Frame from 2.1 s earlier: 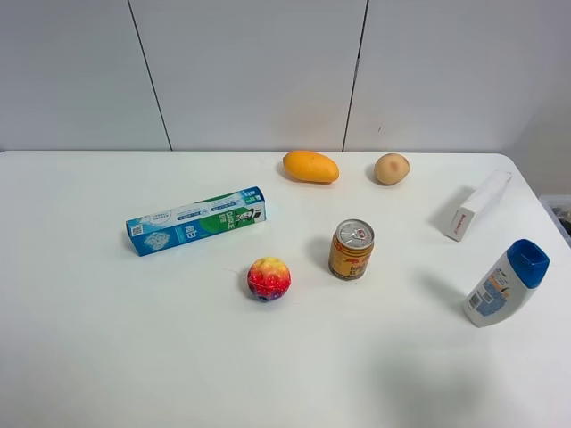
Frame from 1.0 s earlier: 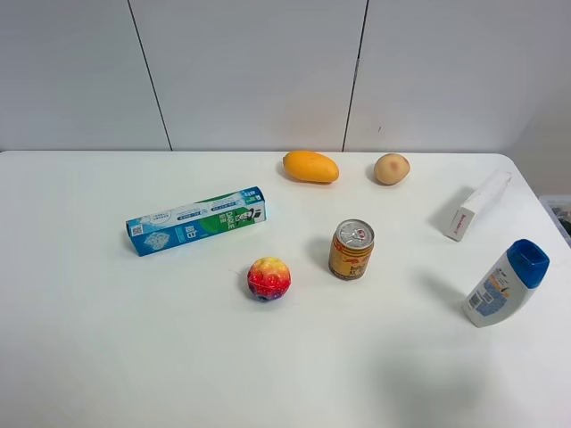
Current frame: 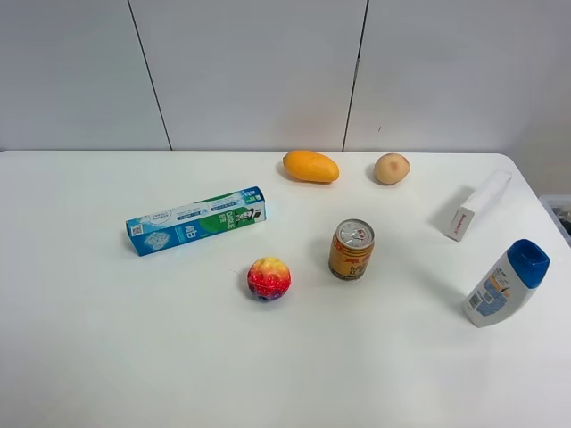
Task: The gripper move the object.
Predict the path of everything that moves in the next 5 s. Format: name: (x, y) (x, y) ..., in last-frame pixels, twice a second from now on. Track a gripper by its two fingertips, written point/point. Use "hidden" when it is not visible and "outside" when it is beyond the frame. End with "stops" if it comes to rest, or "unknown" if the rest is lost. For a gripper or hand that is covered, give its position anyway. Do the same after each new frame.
white cardboard box with red lettering: (478, 205) (478, 205) (478, 205) (478, 205) (478, 205) (475, 204) (476, 191) (464, 167) (399, 155) (317, 159) (207, 193)
black robot gripper: outside (530, 121)/(569, 152) (506, 162)/(566, 190) (475, 170)/(535, 199) (457, 180)/(509, 209) (451, 199)/(490, 222) (457, 201)/(476, 212) (453, 181)/(466, 188) (414, 171)/(409, 184) (346, 177)/(331, 196) (228, 214)/(217, 236)

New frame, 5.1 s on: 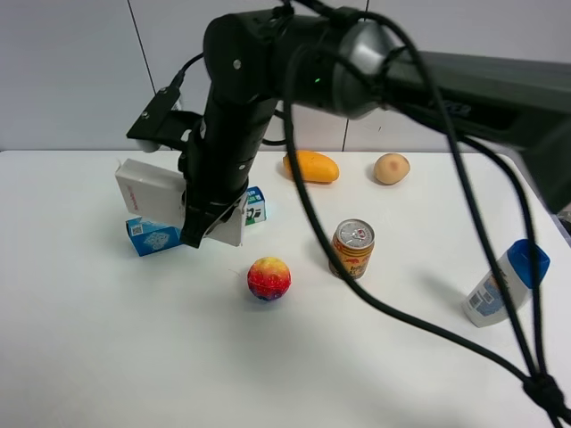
white cardboard box with red lettering: (181, 202) (142, 273) (145, 282) stops
black robot gripper: (200, 223)/(190, 245) (158, 287)/(154, 313) (162, 296)/(160, 321) (160, 300)/(158, 325) (161, 294)/(153, 330) (163, 281)/(150, 326) (163, 266)/(148, 314) (168, 230)/(148, 277) (213, 168)/(211, 193) (298, 113)/(355, 89) outside

